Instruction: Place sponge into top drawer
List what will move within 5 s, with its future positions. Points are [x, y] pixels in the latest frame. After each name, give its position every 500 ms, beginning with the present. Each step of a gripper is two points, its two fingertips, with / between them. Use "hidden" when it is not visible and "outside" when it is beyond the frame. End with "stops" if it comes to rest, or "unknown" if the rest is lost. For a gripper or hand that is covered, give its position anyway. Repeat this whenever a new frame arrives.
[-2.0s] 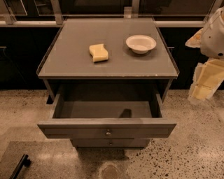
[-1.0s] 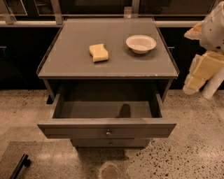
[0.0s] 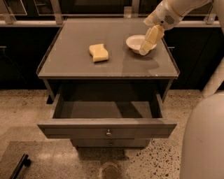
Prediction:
robot gripper: [142, 53]/[144, 22] [141, 51]/[146, 20] [138, 49]/[148, 20] [128, 47]/[141, 23] [119, 47]/[132, 27] [111, 49]/[123, 30] [106, 49]/[116, 31] [102, 50]/[113, 32] [100, 51]/[112, 32] [99, 53]/[111, 33] [97, 57]/[108, 38]

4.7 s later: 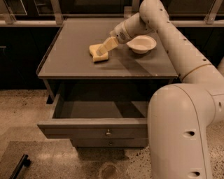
yellow sponge: [99, 53] [99, 53] [99, 52] [98, 51] [98, 50] [103, 51] [108, 51] [110, 55] [111, 58] [112, 63] [114, 70]
robot gripper: [98, 53]/[110, 34] [96, 58]/[107, 40] [96, 59]/[105, 43] [96, 59]/[103, 46] [96, 58]/[102, 48] [101, 59]/[107, 49] [106, 60]/[112, 50] [110, 65]/[115, 54] [111, 69]/[116, 57] [111, 74]/[117, 61] [113, 83]/[118, 69]

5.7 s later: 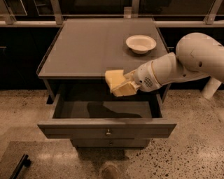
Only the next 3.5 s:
yellow sponge: [117, 81] [119, 92] [121, 99] [123, 103] [123, 103] [122, 104] [120, 108] [120, 111]
robot gripper: [114, 93]/[119, 80] [116, 104]/[121, 93] [117, 110]/[122, 100] [118, 111]/[123, 103] [119, 111]/[123, 104] [118, 112]/[123, 103] [116, 114]/[125, 102] [115, 116]/[127, 100]

